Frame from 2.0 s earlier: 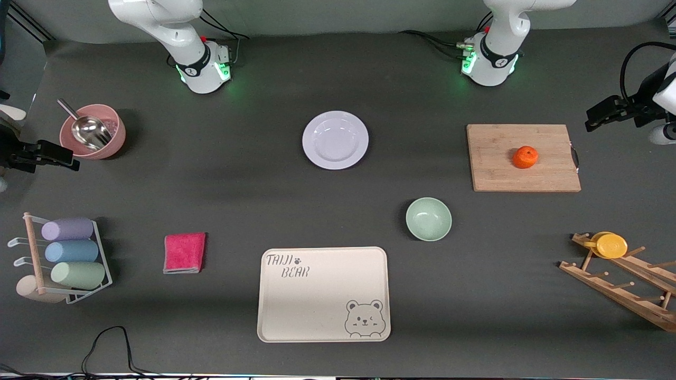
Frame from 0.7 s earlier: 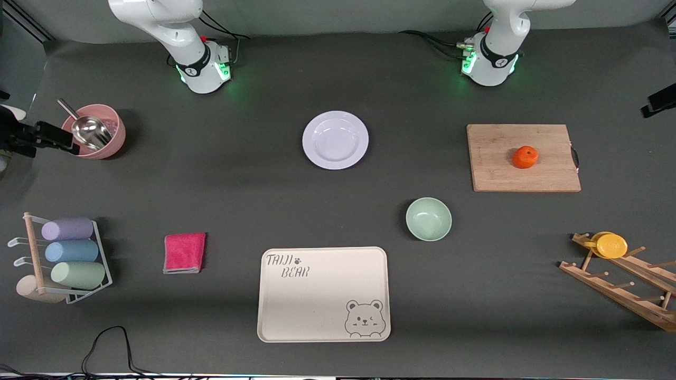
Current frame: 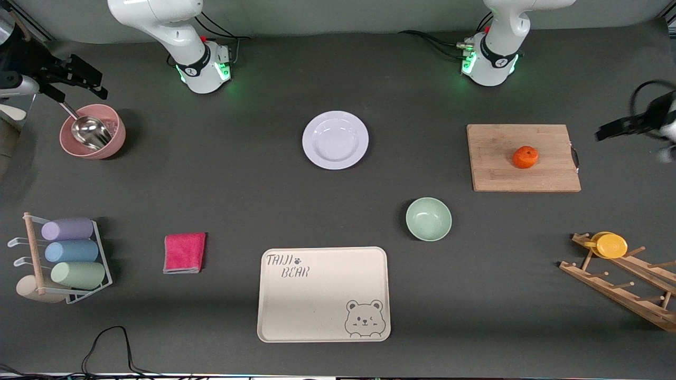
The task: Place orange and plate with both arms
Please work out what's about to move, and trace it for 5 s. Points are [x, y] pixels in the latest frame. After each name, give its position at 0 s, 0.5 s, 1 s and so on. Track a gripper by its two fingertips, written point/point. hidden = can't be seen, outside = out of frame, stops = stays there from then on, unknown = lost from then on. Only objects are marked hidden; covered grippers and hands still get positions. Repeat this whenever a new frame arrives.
orange: [525, 157] [525, 157] [525, 157] [525, 157] [529, 155] [545, 146] [595, 98] [561, 87] [408, 129] [361, 132] [335, 135]
robot's left gripper: [599, 137]/[636, 130] [526, 152]/[556, 146] [515, 154]/[543, 149] [512, 161]/[539, 158] [515, 162]/[535, 160] [530, 154]/[551, 151] [580, 104]/[610, 100] [545, 92]/[576, 88] [394, 137]/[419, 128] [333, 143]/[354, 134] [327, 138]/[345, 131]
robot's right gripper: [66, 100]/[105, 97] [89, 92]/[127, 88] [146, 109]/[172, 98] [205, 129]/[218, 116] [238, 141]/[243, 128] [256, 149]/[260, 138] [262, 144]/[266, 135] [264, 143]/[267, 135] stops

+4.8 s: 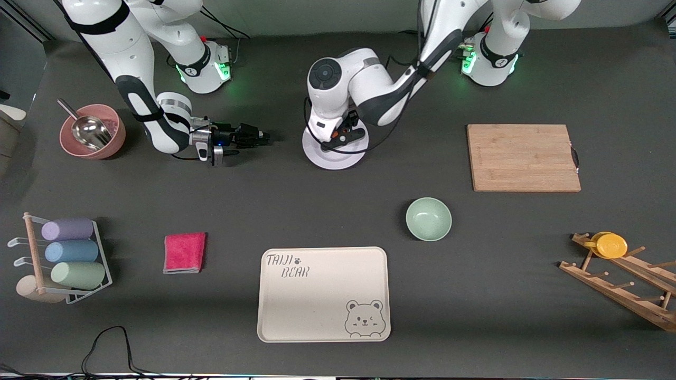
orange: [335, 134] [334, 136] [334, 137] [334, 137] [334, 137] [334, 137] [334, 137] [334, 140] [333, 139] [325, 149] [317, 193]
pale lavender plate: [335, 139] [335, 139] [335, 139] [335, 139] [335, 139] [335, 139] [335, 139] [335, 142] [334, 142] [326, 152] [318, 197]
robot's left gripper: [326, 138]/[345, 131] [326, 141]/[344, 134] [322, 143]/[344, 134] [331, 157]/[356, 145] [417, 172]/[451, 162] [531, 161]/[571, 152] [577, 157]/[617, 150] stops
robot's right gripper: [268, 141]/[270, 136] [268, 142]/[270, 137] [268, 142]/[270, 137] [268, 142]/[270, 137] [276, 145]/[278, 140] [291, 147]/[293, 142] [309, 146]/[311, 141] [311, 145]/[311, 144] [308, 150]/[308, 149] [297, 144]/[297, 144] [284, 200]/[284, 199]

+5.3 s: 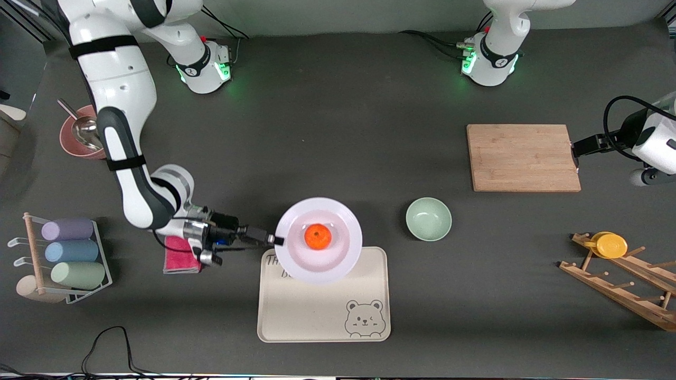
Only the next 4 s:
orange: [318, 236] [319, 259] [320, 282] [325, 281] stops
pale lavender plate: [318, 240] [319, 263] [320, 286] [325, 284] stops
robot's left gripper: [576, 153]/[617, 146] [576, 153]/[617, 146] [576, 153]/[617, 146] [575, 152]/[617, 145] [575, 152]/[617, 145] [575, 152]/[617, 145] [575, 152]/[617, 145] [583, 142]/[626, 135] [588, 135]/[633, 128]
robot's right gripper: [285, 244]/[285, 244] [280, 294]/[280, 294] [288, 293]/[288, 293] [296, 285]/[297, 285] [297, 283]/[298, 283] [283, 285]/[288, 285] [237, 280]/[246, 277] [141, 245]/[164, 235] [63, 188]/[97, 180]

